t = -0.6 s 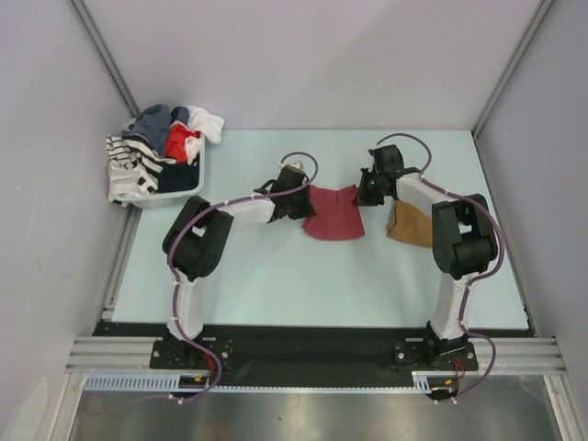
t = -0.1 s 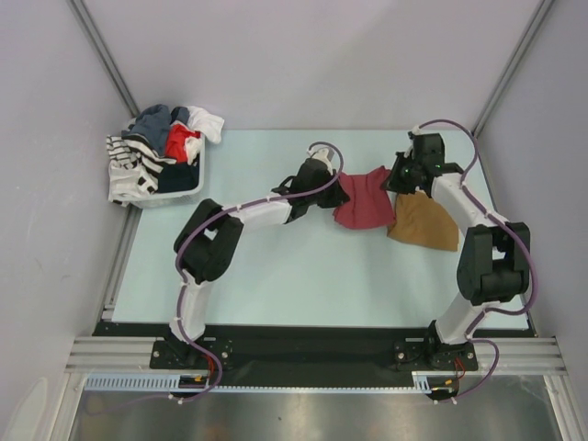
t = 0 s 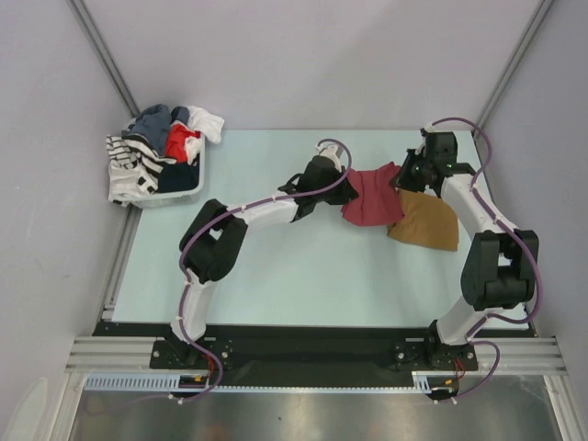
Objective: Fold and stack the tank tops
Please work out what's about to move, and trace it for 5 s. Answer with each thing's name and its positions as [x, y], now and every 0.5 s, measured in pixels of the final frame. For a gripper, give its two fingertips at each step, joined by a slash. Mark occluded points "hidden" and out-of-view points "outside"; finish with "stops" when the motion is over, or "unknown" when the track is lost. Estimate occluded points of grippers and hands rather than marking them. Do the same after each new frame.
dark red folded tank top: [373, 196] [402, 204] [430, 212] [427, 214] stops
robot's left gripper: [357, 195]/[357, 195] [401, 197]/[401, 197] [422, 204]/[422, 204] [414, 208]/[414, 208] [411, 207]/[411, 207] [406, 209]/[412, 210] [398, 201]/[416, 201] [394, 190]/[418, 190] [341, 164]/[371, 165] [295, 207]/[324, 208] [280, 206]/[310, 208]
robot's right gripper: [392, 184]/[392, 184] [433, 202]/[433, 202] [448, 205]/[448, 205] [450, 208]/[450, 208] [451, 217]/[451, 217] [458, 222]/[460, 224] [458, 215]/[465, 223] [458, 210]/[471, 224] [449, 188]/[454, 192] [413, 212]/[413, 212] [399, 189]/[403, 194]

